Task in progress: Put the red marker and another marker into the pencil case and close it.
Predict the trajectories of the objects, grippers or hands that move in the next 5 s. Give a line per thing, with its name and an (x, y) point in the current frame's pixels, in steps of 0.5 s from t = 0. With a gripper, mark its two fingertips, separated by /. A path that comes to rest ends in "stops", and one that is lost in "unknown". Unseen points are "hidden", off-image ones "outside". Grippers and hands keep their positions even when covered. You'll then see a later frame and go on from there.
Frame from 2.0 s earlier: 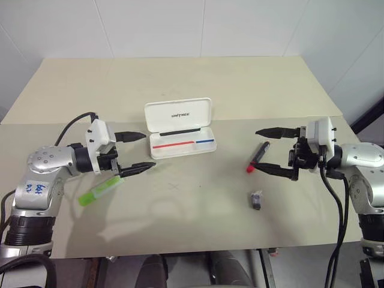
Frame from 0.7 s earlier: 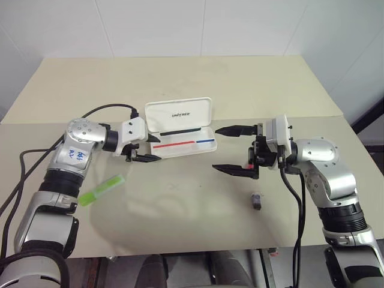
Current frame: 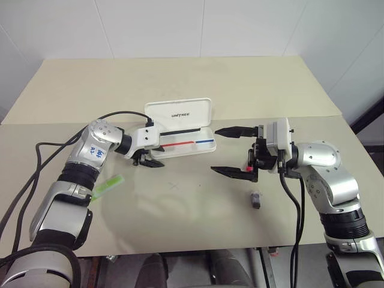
white pencil case: (181, 128) (187, 129) (191, 143) (190, 160) (189, 167) stops
red and black marker: (259, 157) (259, 157) (257, 156) (255, 155) (254, 154) (252, 153) (252, 154) (269, 162) (287, 170) (295, 175) (297, 176)
left gripper: (165, 151)/(165, 166) (169, 154)/(171, 161) (171, 169)/(172, 175) (169, 187)/(169, 193) (168, 183)/(166, 199) (166, 165)/(164, 191) (167, 145)/(163, 181) (166, 142)/(164, 177) (165, 138)/(165, 174) (168, 139)/(168, 174) (171, 140)/(169, 176)
right gripper: (214, 133)/(210, 167) (219, 134)/(216, 169) (226, 140)/(224, 175) (235, 149)/(233, 185) (240, 150)/(236, 182) (246, 145)/(236, 166) (253, 142)/(236, 151) (258, 139)/(247, 144) (264, 136)/(258, 138) (278, 150)/(273, 152) (294, 161)/(289, 163)

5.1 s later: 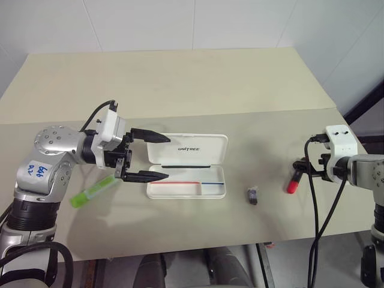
red and black marker: (298, 176) (301, 168) (307, 156) (270, 121) (230, 133) (199, 165) (191, 171) (188, 171) (188, 172) stops
left gripper: (171, 140)/(169, 176) (171, 141)/(169, 176) (169, 140)/(168, 174) (157, 135)/(158, 168) (137, 133)/(141, 164) (130, 137)/(135, 168) (133, 136)/(138, 168) (132, 139)/(137, 171) (130, 144)/(134, 175) (97, 162)/(106, 188) (93, 175)/(102, 200)
right gripper: (298, 163)/(293, 165) (299, 164)/(295, 167) (304, 154)/(300, 157) (270, 121)/(265, 128) (231, 131)/(228, 141) (200, 161)/(197, 171) (190, 165)/(189, 175) (185, 157)/(185, 175) (182, 143)/(180, 178) (216, 101)/(210, 137) (226, 100)/(218, 135)

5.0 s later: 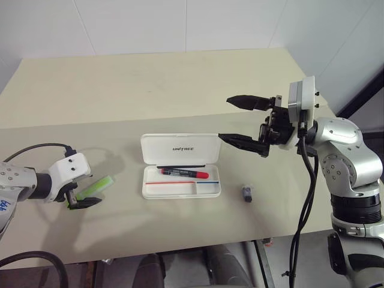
green highlighter: (89, 193) (88, 194) (107, 186) (137, 182) (160, 184) (167, 184) (169, 183) (173, 188) stops
left gripper: (93, 175)/(102, 200) (94, 182)/(100, 197) (113, 176)/(118, 188) (143, 173)/(146, 186) (167, 176)/(168, 189) (173, 176)/(175, 189) (176, 174)/(177, 188) (179, 173)/(179, 193) (185, 159)/(183, 191) (190, 151)/(185, 188) (190, 154)/(185, 191)
right gripper: (226, 100)/(218, 135) (231, 99)/(222, 135) (236, 103)/(226, 137) (244, 113)/(233, 145) (252, 123)/(239, 154) (255, 123)/(240, 153) (255, 122)/(240, 152) (255, 121)/(240, 151) (258, 129)/(244, 157) (277, 157)/(262, 179) (281, 185)/(263, 199)

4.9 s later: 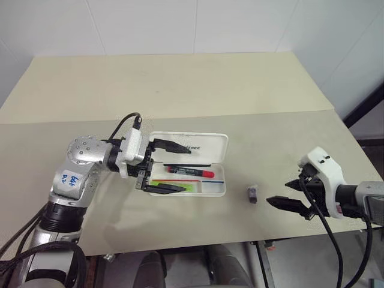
small dark eraser: (251, 194) (251, 194) (251, 194) (251, 194) (250, 194) (246, 191) (254, 184) (260, 188) stops
left gripper: (191, 152)/(187, 190) (184, 159)/(179, 195) (183, 157)/(179, 194) (181, 154)/(178, 190) (181, 153)/(178, 190) (181, 152)/(178, 188) (177, 149)/(175, 186) (162, 148)/(163, 184) (164, 150)/(165, 186) (166, 152)/(166, 188) (168, 154)/(167, 190)
right gripper: (284, 184)/(266, 200) (269, 186)/(248, 194) (254, 188)/(233, 194) (253, 189)/(238, 190) (256, 191)/(242, 196) (245, 190)/(241, 193) (256, 174)/(250, 179) (238, 161)/(235, 169) (246, 170)/(242, 175) (254, 178)/(250, 182) (260, 185)/(256, 188)

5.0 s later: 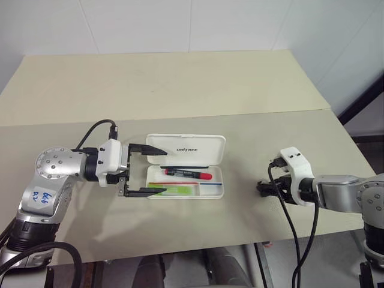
small dark eraser: (262, 188) (263, 171) (229, 175) (207, 190) stops
left gripper: (168, 154)/(167, 190) (168, 151)/(167, 187) (162, 153)/(162, 189) (157, 155)/(158, 190) (157, 154)/(158, 188) (154, 151)/(158, 185) (150, 148)/(152, 172) (145, 145)/(147, 158) (138, 126)/(139, 130) (141, 133)/(142, 136) (146, 132)/(146, 134)
right gripper: (260, 185)/(256, 188) (261, 168)/(259, 172) (230, 171)/(228, 178) (207, 184)/(205, 194) (208, 182)/(206, 191) (205, 176)/(206, 196) (216, 158)/(215, 183) (228, 140)/(224, 170) (234, 128)/(227, 159) (235, 123)/(228, 153) (235, 120)/(227, 151)

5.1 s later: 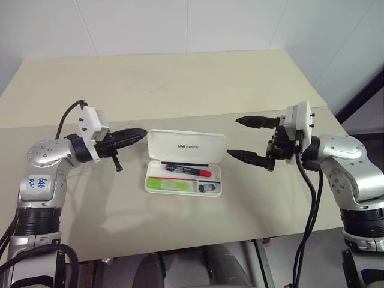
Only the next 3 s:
white pencil case: (185, 163) (186, 167) (187, 172) (187, 177) stops
left gripper: (146, 131)/(147, 133) (154, 140)/(154, 142) (166, 155)/(166, 158) (176, 169)/(176, 172) (176, 170)/(176, 173) (157, 145)/(161, 152) (122, 130)/(139, 155)
right gripper: (235, 120)/(227, 151) (234, 121)/(226, 151) (233, 122)/(224, 152) (232, 123)/(222, 153) (228, 128)/(217, 156) (226, 128)/(216, 157) (235, 124)/(226, 154)

